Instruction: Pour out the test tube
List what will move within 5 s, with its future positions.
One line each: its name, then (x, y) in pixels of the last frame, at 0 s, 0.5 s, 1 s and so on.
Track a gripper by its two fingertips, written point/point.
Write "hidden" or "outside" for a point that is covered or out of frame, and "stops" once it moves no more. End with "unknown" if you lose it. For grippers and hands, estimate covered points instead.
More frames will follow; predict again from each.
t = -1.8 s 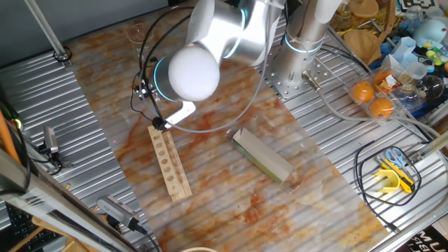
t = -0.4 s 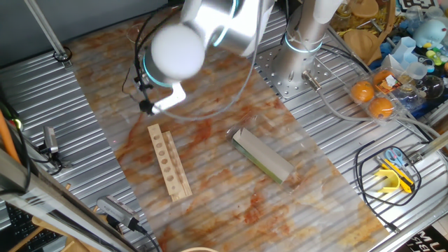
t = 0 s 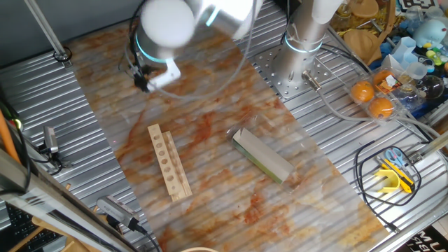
clear glass test tube: (155, 83) (153, 75) (154, 67) (156, 62) (156, 61) (155, 60) (153, 56) (151, 51) (149, 49) (147, 48) (145, 48)
gripper: (149, 70)/(145, 71) (147, 62)/(143, 64) (147, 56)/(144, 57) (149, 50)/(146, 52) (150, 51)/(146, 52) (150, 51)/(147, 52) (150, 48)/(146, 49) (147, 41)/(144, 42) (147, 39)/(143, 40) (144, 40)/(141, 41) (143, 40)/(139, 41)

